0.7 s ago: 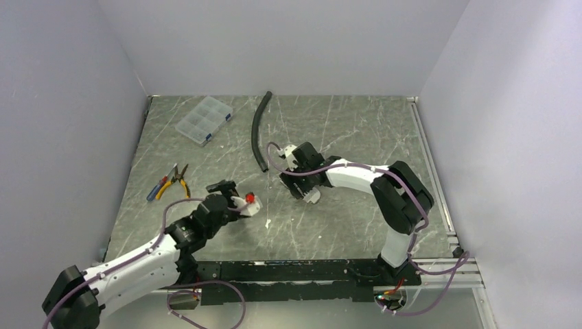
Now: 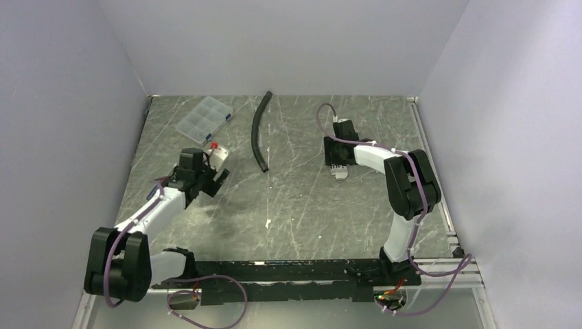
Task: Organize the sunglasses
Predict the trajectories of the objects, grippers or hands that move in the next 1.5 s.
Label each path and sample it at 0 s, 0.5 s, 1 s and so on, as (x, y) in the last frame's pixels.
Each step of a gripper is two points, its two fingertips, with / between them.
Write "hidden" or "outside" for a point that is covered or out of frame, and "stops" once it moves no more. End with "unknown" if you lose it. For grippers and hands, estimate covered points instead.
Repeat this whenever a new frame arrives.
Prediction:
robot's left gripper: (195, 170)/(215, 183) (180, 169)/(203, 173) (181, 169)/(203, 167) (178, 171)/(201, 168)
robot's right gripper: (329, 162)/(344, 161) (325, 159)/(348, 158) (352, 149)/(377, 155) (374, 155)/(399, 167)

